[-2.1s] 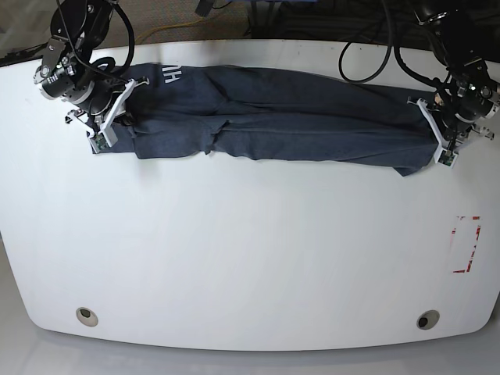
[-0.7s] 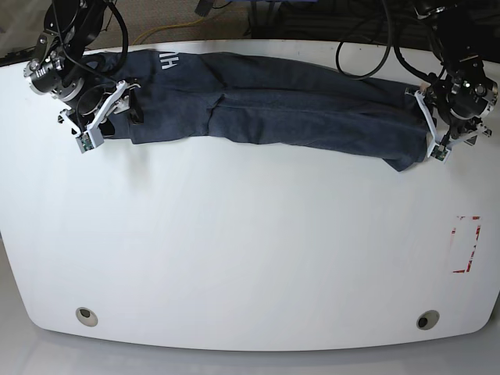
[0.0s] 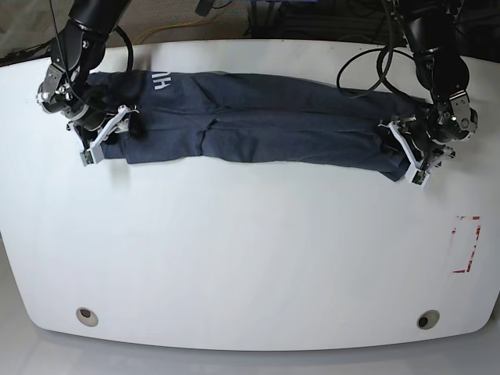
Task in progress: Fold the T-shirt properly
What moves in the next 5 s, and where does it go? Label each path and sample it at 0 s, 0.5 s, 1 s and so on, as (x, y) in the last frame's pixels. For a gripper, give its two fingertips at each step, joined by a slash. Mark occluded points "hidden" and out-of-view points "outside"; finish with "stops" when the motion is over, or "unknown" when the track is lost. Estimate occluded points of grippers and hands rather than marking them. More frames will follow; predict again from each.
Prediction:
navy T-shirt with white lettering: (254, 120) (262, 145) (262, 144) (262, 144) (262, 144) (256, 145) (249, 147) (238, 147) (229, 147) (223, 147) (223, 147)
robot's left gripper: (405, 157)/(385, 149) (423, 156)/(404, 151) (452, 158)/(425, 154) (441, 148)/(415, 147) (428, 149)/(402, 148) (403, 148)/(399, 148) (389, 170)/(385, 168) (306, 176)/(302, 173) (280, 172)/(275, 167) (244, 160)/(231, 139) (278, 203)/(257, 179)
robot's right gripper: (135, 138)/(113, 141) (134, 165)/(112, 166) (138, 165)/(116, 166) (138, 165)/(116, 166) (139, 165)/(117, 166) (145, 166)/(123, 167) stops

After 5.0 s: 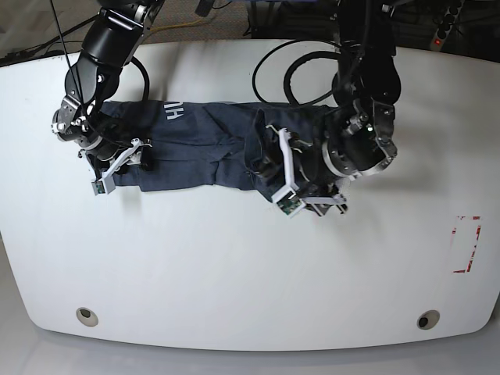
navy T-shirt with white lettering: (223, 147) (223, 147) (223, 146) (223, 145) (221, 142) (214, 138) (212, 138) (214, 138) (209, 143) (203, 148) (214, 149)
robot's left gripper: (278, 203)/(257, 179) (305, 187)/(285, 167) (230, 166)/(218, 139) (314, 212)/(292, 191) (307, 153)/(290, 131) (306, 172)/(288, 148) (342, 168)/(321, 150) (333, 160)/(313, 142) (325, 151)/(304, 136) (298, 160)/(278, 145) (279, 160)/(259, 147)
robot's right gripper: (147, 167)/(125, 167) (149, 167)/(127, 167) (152, 168)/(130, 168) (153, 168)/(131, 168) (144, 167)/(120, 169) (104, 169)/(79, 163) (100, 144)/(79, 134) (130, 148)/(109, 139) (114, 145)/(112, 145) (140, 169)/(137, 170) (197, 159)/(195, 160)

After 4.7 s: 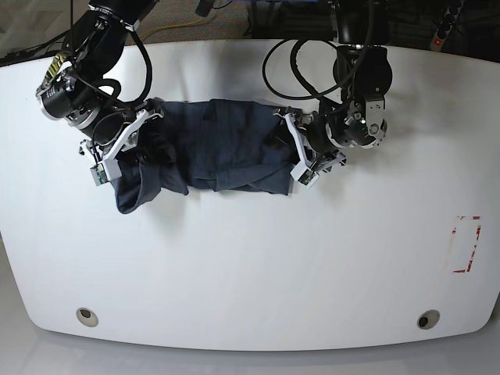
navy T-shirt with white lettering: (205, 149) (220, 149) (219, 147) (230, 144) (248, 142) (255, 143) (255, 143) (255, 143) (253, 146) (282, 158) (302, 165)
robot's left gripper: (288, 160)/(268, 147) (277, 157)/(257, 144) (277, 157)/(257, 144) (287, 160)/(267, 148) (346, 175)/(323, 162) (411, 162)/(388, 152) (403, 155)/(380, 143) (311, 182)/(291, 161) (273, 166)/(255, 146) (329, 188)/(311, 168) (338, 179)/(317, 157)
robot's right gripper: (156, 161)/(154, 162) (219, 157)/(217, 158) (246, 151)/(236, 158) (270, 159)/(241, 180) (257, 123)/(233, 146) (287, 114)/(263, 141) (315, 127)/(292, 155) (217, 169)/(190, 186) (202, 164)/(197, 167) (176, 166)/(171, 169) (203, 186)/(197, 190)

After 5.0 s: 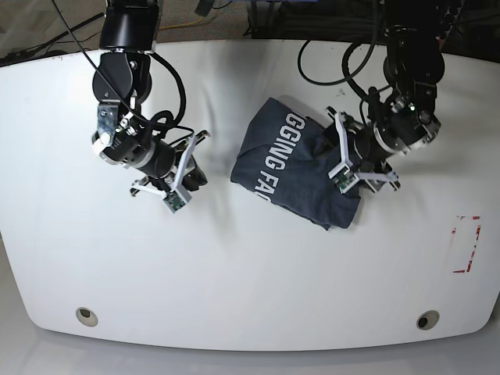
navy T-shirt with white lettering: (302, 165) (302, 165) (300, 164) (291, 167) (281, 171) (278, 176) (302, 179) (308, 179) (307, 183) (400, 173) (484, 143)
robot's left gripper: (338, 179)/(317, 157) (284, 148)/(265, 127) (291, 117)/(275, 95) (330, 136)/(312, 114) (335, 177)/(316, 158) (346, 214)/(327, 196) (346, 223)/(326, 202) (340, 224)/(308, 209) (324, 200)/(293, 193) (415, 176)/(386, 170) (494, 153)/(467, 146)
robot's right gripper: (203, 186)/(197, 190) (246, 189)/(240, 193) (238, 187)/(233, 190) (214, 202)/(209, 205) (210, 208)/(205, 210) (213, 169)/(207, 172) (283, 130)/(278, 135) (267, 138)/(262, 143) (248, 147)/(243, 151) (243, 157)/(237, 161) (243, 162)/(237, 166)

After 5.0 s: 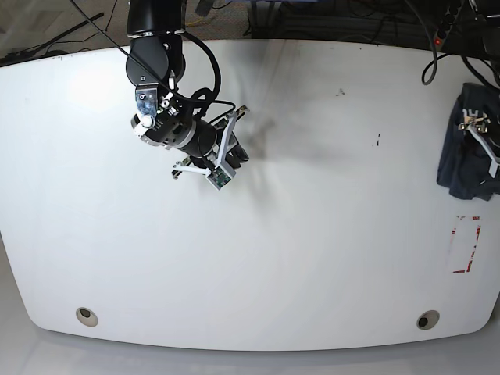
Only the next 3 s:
navy T-shirt with white lettering: (484, 143) (493, 138) (498, 134) stops
robot's left gripper: (494, 153)/(467, 146) outside/(497, 169) (456, 208)/(423, 200) (387, 144)/(353, 137) (383, 54)/(353, 48) outside outside
robot's right gripper: (243, 162)/(237, 166) (231, 161)/(226, 165) (195, 183)/(189, 187) (148, 151)/(141, 153) (146, 78)/(139, 80) outside outside

